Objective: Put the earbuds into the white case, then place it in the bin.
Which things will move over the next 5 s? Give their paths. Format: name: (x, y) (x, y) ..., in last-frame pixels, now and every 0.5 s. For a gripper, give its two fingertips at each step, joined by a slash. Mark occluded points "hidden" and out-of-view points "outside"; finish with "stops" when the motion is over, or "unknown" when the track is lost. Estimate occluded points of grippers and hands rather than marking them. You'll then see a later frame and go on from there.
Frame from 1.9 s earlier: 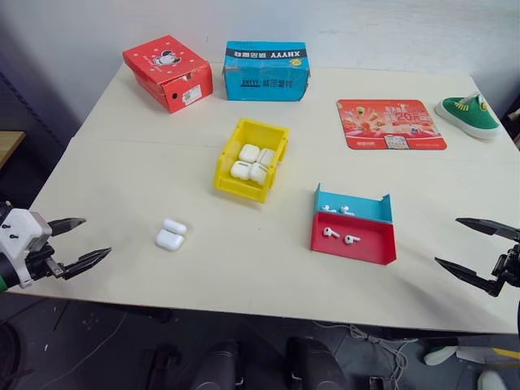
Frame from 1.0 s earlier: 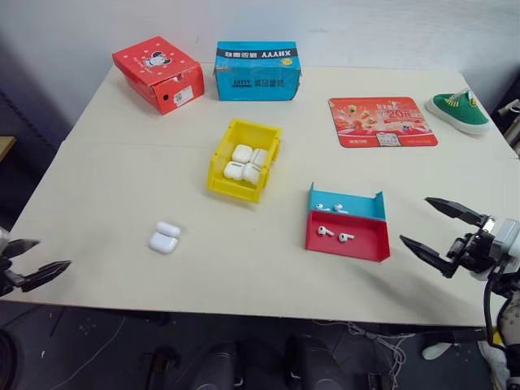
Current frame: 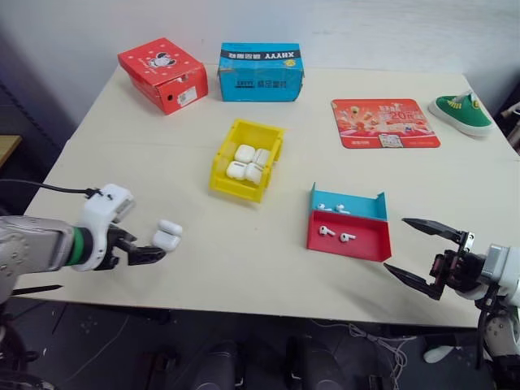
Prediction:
white earbud case: (167, 236) (170, 234) (174, 231) (187, 203) (191, 190) (190, 190) (193, 189) (193, 188) (195, 188) (171, 166) (236, 187)
white earbud: (347, 237) (349, 238) (351, 238) (353, 239) (352, 239) (352, 240) (354, 240) (354, 240) (354, 240) (355, 240) (359, 242)
white earbud: (342, 209) (344, 209) (346, 210) (349, 211) (348, 211) (348, 211) (350, 211) (350, 211) (350, 211) (351, 212) (355, 214)
left gripper: (136, 239)/(167, 253) (151, 235)/(181, 250) (161, 232)/(190, 247) (167, 236)/(182, 242) (140, 219)/(160, 229) (161, 199)/(190, 208) (178, 196)/(208, 201) (183, 194)/(212, 196) (184, 193)/(210, 194) (162, 164)/(188, 176) (233, 174)/(251, 212)
right gripper: (401, 219)/(383, 263) (404, 213)/(381, 258) (403, 209)/(378, 255) (405, 221)/(381, 264) (409, 230)/(385, 271) (410, 231)/(387, 272) (410, 228)/(385, 270) (403, 219)/(376, 262) (400, 213)/(372, 255) (405, 215)/(378, 257) (487, 266)/(452, 295)

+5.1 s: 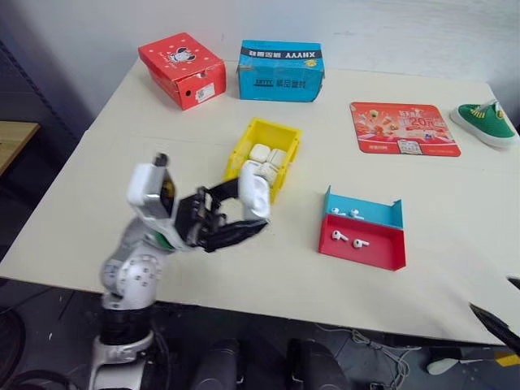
white earbud case: (254, 193) (287, 214) (279, 223) (277, 223) (275, 227) (274, 230) (268, 242) (266, 244) (277, 215) (285, 198) (288, 193)
white earbud: (360, 243) (352, 238) (366, 245) (362, 242) (362, 242) (360, 241) (360, 241) (363, 240) (337, 176) (301, 161) (296, 172)
left gripper: (253, 179)/(268, 222) (292, 197)/(301, 242) (288, 206)/(292, 253) (287, 205)/(291, 253) (284, 209)/(288, 255) (284, 211)/(287, 257) (276, 223)/(280, 269) (275, 225)/(278, 271) (286, 198)/(290, 244) (292, 183)/(299, 228) (294, 179)/(304, 223)
right gripper: (507, 278)/(470, 304) (499, 259)/(463, 285) (366, 220)/(360, 247) (357, 232)/(356, 249) (355, 232)/(355, 247) (356, 235)/(355, 248) (355, 238)/(354, 245) (357, 236)/(356, 244) (331, 167)/(327, 182) (295, 149)/(290, 167) (292, 159)/(286, 177)

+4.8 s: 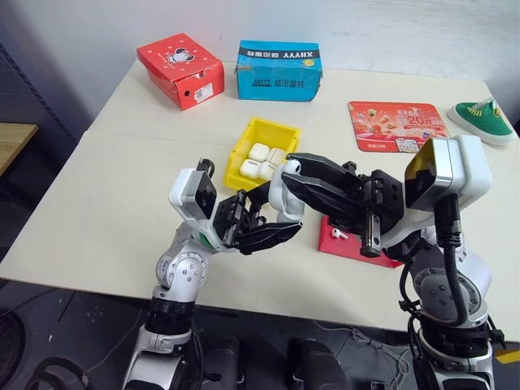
white earbud case: (286, 193) (291, 192) (289, 191) (276, 195) (267, 201) (262, 200) (258, 198) (261, 199) (262, 198) (262, 197) (268, 188)
white earbud: (292, 169) (303, 176) (297, 180) (284, 188) (274, 193) (268, 192) (264, 190) (266, 190) (268, 189) (268, 188) (274, 179)
white earbud: hidden hidden hidden (360, 214) (353, 212) (355, 212) (359, 213) (357, 212) (357, 212) (356, 210) (364, 160)
left gripper: (292, 180)/(302, 224) (296, 178)/(307, 221) (294, 176)/(304, 219) (282, 181)/(291, 224) (273, 187)/(282, 228) (266, 186)/(276, 226) (261, 184)/(273, 224) (264, 184)/(276, 224) (265, 183)/(277, 223) (266, 182)/(278, 222) (272, 173)/(284, 214)
right gripper: (287, 155)/(281, 174) (300, 164)/(294, 182) (310, 161)/(301, 201) (413, 188)/(388, 222) (455, 183)/(424, 214) (388, 177)/(374, 197) (353, 190)/(347, 203) (353, 200)/(348, 211) (354, 204)/(350, 214) (353, 206)/(351, 214) (364, 155)/(359, 164)

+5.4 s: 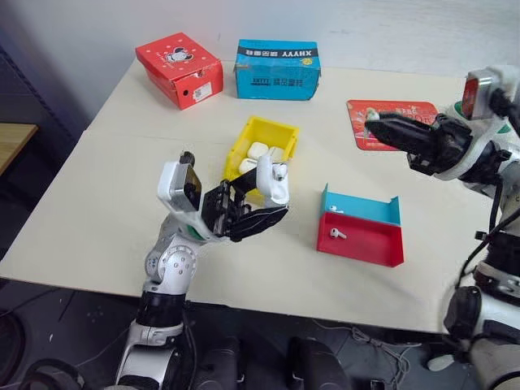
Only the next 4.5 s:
white earbud case: (273, 181) (282, 166) (284, 165) (283, 164) (277, 183) (275, 218) (281, 225) (258, 198) (236, 153) (248, 144)
white earbud: (279, 171) (288, 158) (290, 157) (289, 155) (282, 175) (275, 207) hidden hidden hidden hidden
white earbud: (370, 120) (332, 141) (308, 153) (295, 165) (283, 190) (275, 219) hidden hidden hidden hidden
left gripper: (276, 167)/(288, 208) (285, 152)/(297, 193) (286, 151)/(299, 191) (284, 150)/(297, 189) (277, 169)/(288, 206) (276, 204)/(282, 238) (283, 210)/(287, 244) (258, 186)/(268, 214) (231, 145)/(248, 163) (242, 136)/(260, 149)
right gripper: (372, 114)/(365, 124) (333, 130)/(328, 139) (309, 144)/(303, 154) (299, 156)/(295, 176) (313, 172)/(309, 198) (318, 198)/(313, 215) (294, 219)/(293, 224) (359, 221)/(346, 233) (438, 214)/(400, 239) (438, 213)/(390, 241)

